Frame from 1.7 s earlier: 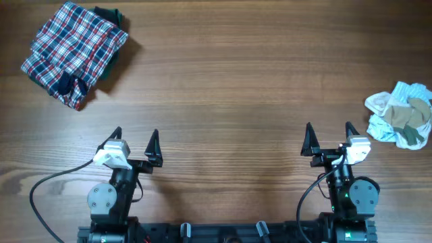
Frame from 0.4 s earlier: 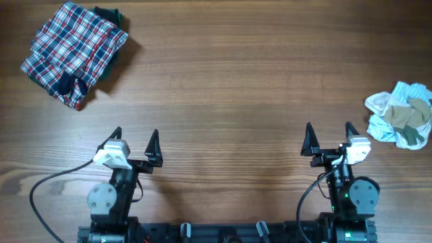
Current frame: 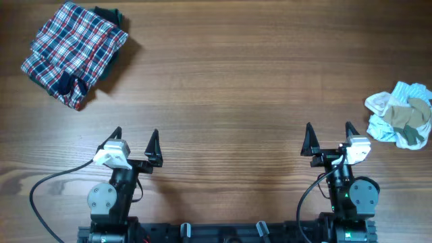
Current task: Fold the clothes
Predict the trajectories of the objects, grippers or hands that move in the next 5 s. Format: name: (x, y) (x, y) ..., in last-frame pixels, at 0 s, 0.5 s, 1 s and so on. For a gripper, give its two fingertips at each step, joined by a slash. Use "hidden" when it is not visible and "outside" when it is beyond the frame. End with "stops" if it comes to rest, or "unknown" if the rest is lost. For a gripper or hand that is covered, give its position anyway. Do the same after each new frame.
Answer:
robot's right gripper: (310, 124)/(345, 123) (310, 124)/(345, 123) (310, 124)/(345, 123) (313, 122)/(343, 124) (313, 122)/(344, 119) (337, 98)/(372, 111) (388, 87)/(413, 113) (391, 103)/(407, 126) (393, 103)/(406, 122) (391, 102)/(402, 118) (391, 111)/(395, 118)

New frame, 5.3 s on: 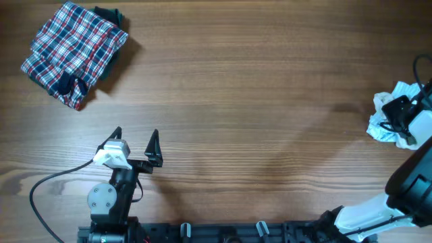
white shirt with tan sleeves: (404, 118) (402, 107) (400, 96) (353, 94) (275, 98) (228, 100) (228, 100) (227, 100) (228, 99) (228, 97) (232, 92)
robot's right gripper: (393, 114)/(394, 115) (404, 102)/(404, 102) (415, 89)/(416, 91) (373, 66)/(373, 67) (245, 57)/(250, 60) (240, 71)/(254, 76) (240, 93)/(261, 80) (229, 113)/(247, 90) (232, 111)/(247, 92) (242, 95)/(242, 95) (246, 70)/(246, 70)

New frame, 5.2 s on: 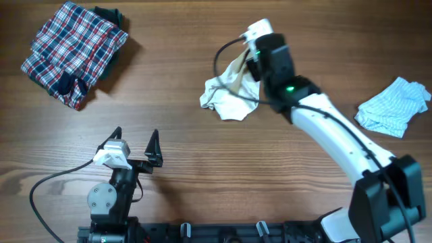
white shirt with tan sleeves: (234, 89) (268, 78) (277, 82) stops
robot's left gripper: (120, 128)/(154, 130) (120, 128)/(154, 130) (120, 128)/(154, 130) (120, 128)/(154, 130) (120, 128)/(154, 130) (152, 127)/(180, 145) (162, 99)/(189, 114) (227, 92)/(250, 106) (245, 75)/(269, 87) (269, 91)/(277, 97) (271, 84)/(271, 84)
robot's right gripper: (264, 46)/(265, 46) (312, 41)/(314, 41) (323, 53)/(331, 53) (275, 70)/(284, 68) (273, 79)/(286, 76) (280, 74)/(295, 73) (313, 57)/(335, 64) (326, 57)/(347, 65) (325, 60)/(346, 68) stops

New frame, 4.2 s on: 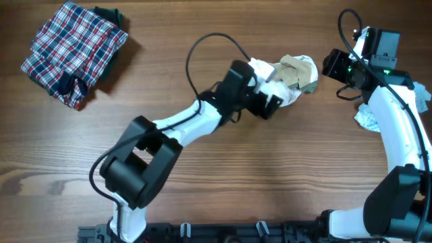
white shirt with tan sleeves: (277, 82) (277, 82) (277, 82) (277, 82) (277, 82) (267, 81) (248, 87) (235, 92) (230, 93) (224, 93) (221, 94)
robot's left gripper: (258, 83)/(281, 100) (273, 87)/(273, 87) (265, 86)/(265, 86) (262, 86)/(262, 86) (256, 90)/(256, 90) (242, 84)/(242, 84) (209, 97)/(209, 97) (201, 106)/(201, 106) (189, 103)/(189, 103) (185, 102)/(185, 102) (185, 102)/(185, 102)
robot's right gripper: (325, 61)/(345, 69) (325, 62)/(345, 70) (325, 63)/(345, 71) (322, 65)/(341, 72) (322, 67)/(340, 74) (322, 68)/(340, 75) (315, 70)/(332, 76) (266, 72)/(284, 68) (248, 83)/(264, 75) (237, 87)/(252, 77) (238, 90)/(248, 84)

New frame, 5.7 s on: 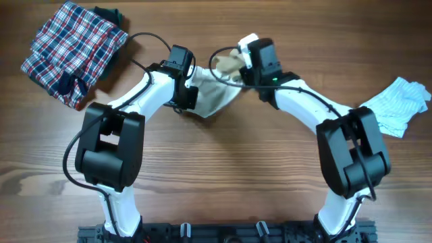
white shirt with tan sleeves: (217, 87) (231, 80) (231, 80) (229, 80) (229, 80) (229, 80) (227, 80) (226, 80) (226, 80) (231, 85) (237, 94)
robot's left gripper: (186, 104)/(186, 104) (187, 104)/(187, 104) (187, 104)/(187, 104) (190, 94)/(204, 98) (202, 92)/(217, 97) (206, 93)/(220, 99) (196, 92)/(209, 97) (181, 89)/(195, 92) stops
robot's right gripper: (254, 61)/(254, 60) (283, 54)/(289, 52) (266, 68)/(285, 62) (237, 75)/(254, 66) (238, 76)/(253, 67) (242, 80)/(257, 71) (244, 83)/(257, 74) (252, 77)/(253, 76) (260, 69)/(260, 69) (271, 84)/(272, 84) (275, 99)/(303, 102)

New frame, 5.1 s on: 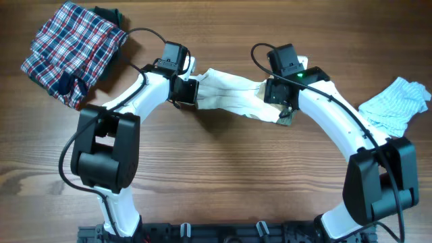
white shirt with tan sleeves: (238, 96) (238, 96) (238, 96) (238, 96) (239, 99) (240, 103) (240, 109) stops
robot's right gripper: (274, 93)/(301, 96) (257, 85)/(279, 83) (262, 89)/(277, 88) (265, 93)/(270, 92) (271, 94)/(271, 94) (265, 113)/(265, 113) (267, 102)/(270, 102) (264, 104)/(277, 102) (266, 113)/(275, 112) (266, 113)/(272, 112) (266, 118)/(266, 118)

